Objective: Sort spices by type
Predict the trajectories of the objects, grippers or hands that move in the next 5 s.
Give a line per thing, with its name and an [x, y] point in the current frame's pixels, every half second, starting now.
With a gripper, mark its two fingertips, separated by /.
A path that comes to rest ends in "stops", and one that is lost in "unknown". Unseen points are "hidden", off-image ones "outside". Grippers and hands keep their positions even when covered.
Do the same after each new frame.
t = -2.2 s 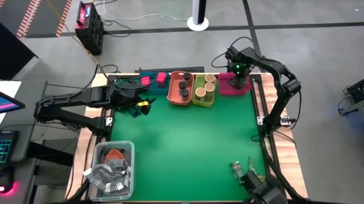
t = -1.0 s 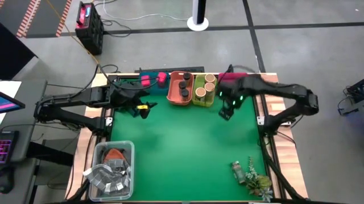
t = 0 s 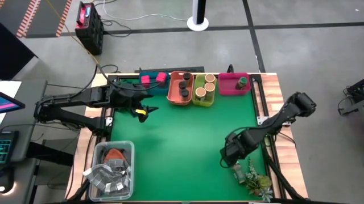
green-capped spice jar: [238, 172] [238, 172] [236, 173] [233, 173] [230, 173] [230, 173] [230, 173] [230, 173] [229, 171] [221, 167] [219, 167]
potted succulent plant: [258, 183] [258, 183] [258, 183] [258, 183] [258, 183] [258, 183] [258, 183] [258, 183] [257, 183] [244, 182] [241, 182]
robot's right gripper: [232, 160]/[244, 152] [229, 170]/[240, 163] [229, 168]/[238, 162] [230, 162]/[235, 159] [228, 158]/[230, 155] [243, 175]/[239, 161] [240, 174]/[236, 161] [238, 173]/[233, 160] [238, 172]/[232, 160] [221, 150]/[219, 138] [221, 150]/[221, 138]

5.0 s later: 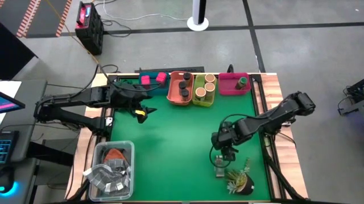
potted succulent plant: [241, 182] [241, 182] [245, 182] [252, 182] [256, 181] [256, 179] [258, 176] [259, 173] stops
robot's right gripper: [221, 150]/[221, 138] [241, 181]/[239, 168] [249, 186]/[245, 173] [263, 186]/[259, 173] [272, 189]/[267, 175] [259, 194]/[255, 181] [250, 180]/[248, 168] [241, 167]/[244, 155] [243, 161]/[250, 152] [248, 162]/[255, 154] [250, 162]/[253, 157]

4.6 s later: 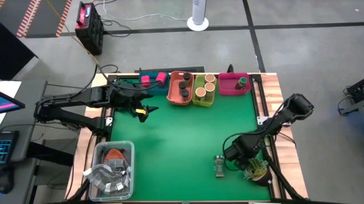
robot's right gripper: [249, 163]/[255, 155] [250, 161]/[252, 158] [248, 160]/[248, 160] [253, 163]/[253, 163] [256, 176]/[261, 170] [255, 169]/[264, 161] [219, 161]/[229, 157] [210, 160]/[221, 158] [211, 157]/[222, 156] [210, 161]/[224, 159] [214, 161]/[222, 159]

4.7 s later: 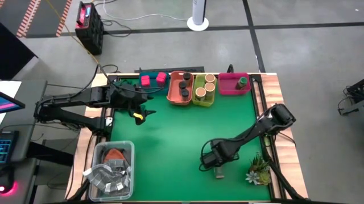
green-capped spice jar: [218, 168] hidden hidden hidden hidden [230, 84] [229, 84] [226, 84] stops
robot's left gripper: [154, 99]/[156, 111] [154, 99]/[156, 111] [154, 98]/[157, 109] [157, 94]/[160, 105] [156, 91]/[161, 101] [154, 90]/[160, 100] [153, 90]/[159, 99] [153, 90]/[159, 99] [153, 90]/[159, 99] [151, 90]/[157, 99] [146, 89]/[152, 97]
robot's right gripper: [212, 161]/[223, 159] [214, 160]/[221, 158] [214, 141]/[222, 138] [223, 100]/[231, 99] [226, 73]/[234, 72] [228, 70]/[235, 69] [230, 70]/[238, 69] [227, 73]/[235, 71] [225, 75]/[233, 73] [222, 77]/[232, 74] [218, 75]/[229, 70]

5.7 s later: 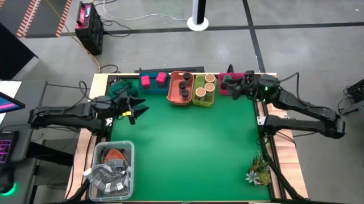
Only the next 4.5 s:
robot's left gripper: [146, 99]/[149, 106] [145, 105]/[147, 110] [145, 111]/[146, 114] [142, 111]/[142, 113] [141, 112]/[141, 113] stops
robot's right gripper: [221, 83]/[226, 79] [221, 94]/[222, 92] [226, 105]/[225, 104] [242, 105]/[242, 105] [237, 118]/[236, 118] [229, 127]/[229, 126] stops

